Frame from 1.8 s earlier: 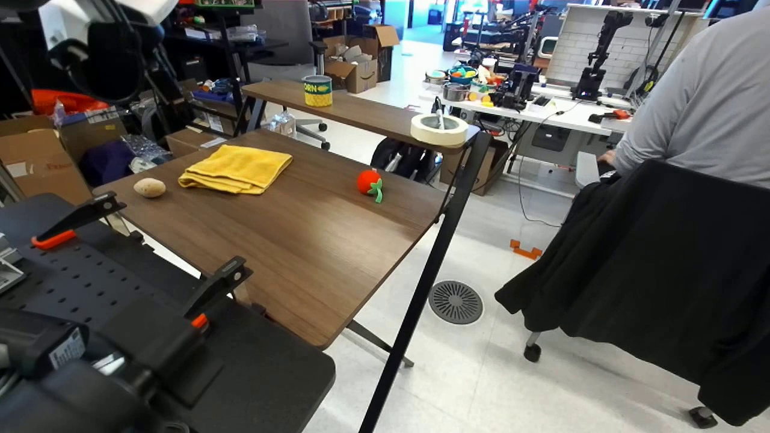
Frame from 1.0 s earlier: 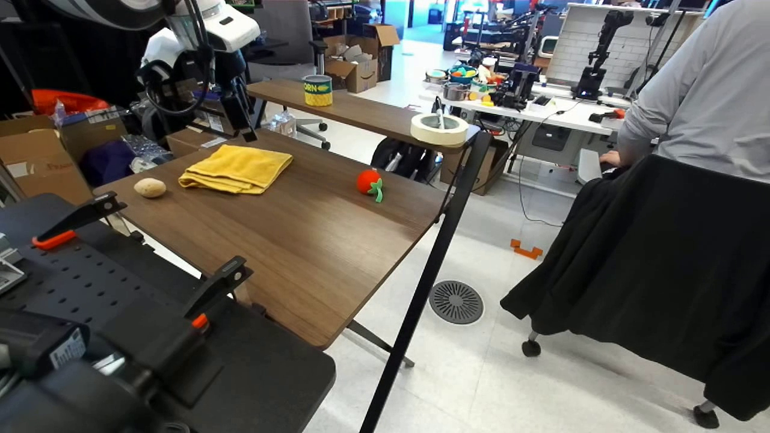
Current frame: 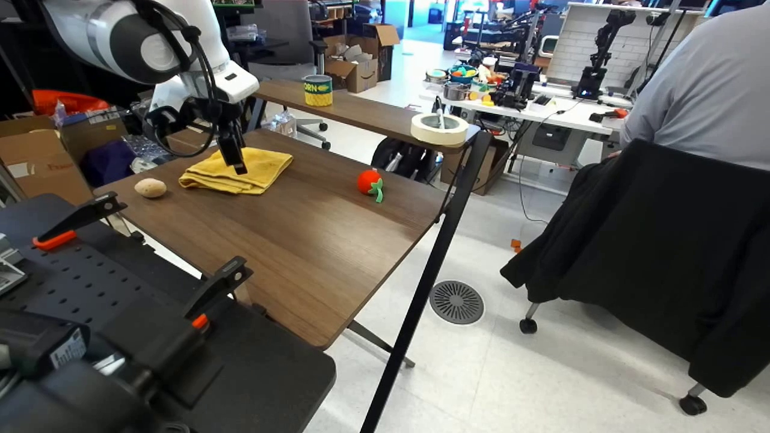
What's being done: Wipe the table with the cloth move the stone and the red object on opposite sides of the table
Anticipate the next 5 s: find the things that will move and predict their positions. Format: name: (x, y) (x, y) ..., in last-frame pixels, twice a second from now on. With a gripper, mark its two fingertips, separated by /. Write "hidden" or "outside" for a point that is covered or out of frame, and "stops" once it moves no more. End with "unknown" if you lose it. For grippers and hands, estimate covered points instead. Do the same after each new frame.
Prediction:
folded yellow cloth: (237, 170) (237, 169) (248, 171) (265, 173) (265, 173) (261, 173) (255, 170) (247, 166) (240, 162) (229, 158) (215, 154)
gripper: (243, 172)/(241, 149) (236, 179)/(235, 158) (254, 182)/(254, 160) (298, 174)/(302, 150) (286, 166)/(289, 143) (283, 173)/(284, 151) (255, 190)/(249, 171) (253, 191)/(247, 173) (263, 186)/(258, 167) (229, 169)/(225, 150) (224, 168)/(228, 153)

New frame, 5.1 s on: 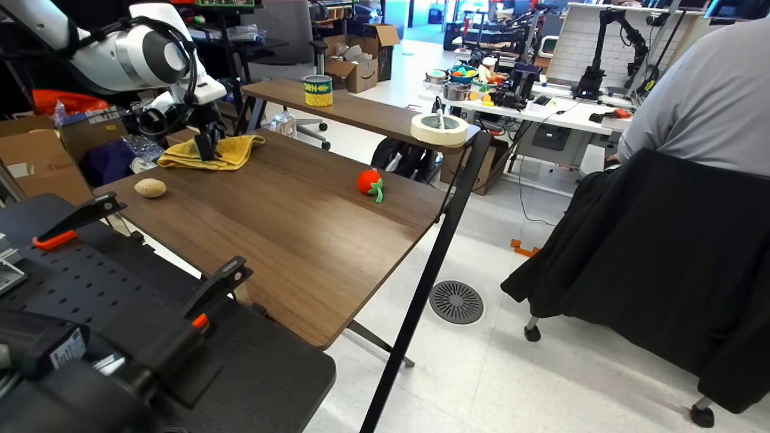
folded yellow cloth: (212, 153) (207, 153) (199, 157) (194, 162) (202, 162) (241, 163) (263, 164) (262, 166) (281, 177) (300, 200) (305, 209)
gripper: (223, 169)/(229, 153) (220, 168)/(224, 154) (217, 169)/(209, 157) (212, 171)/(199, 163) (223, 176)/(213, 167) (283, 180)/(278, 166) (275, 184)/(275, 171) (274, 183)/(275, 170) (291, 189)/(294, 180) (310, 209)/(318, 202) (310, 220)/(315, 215)

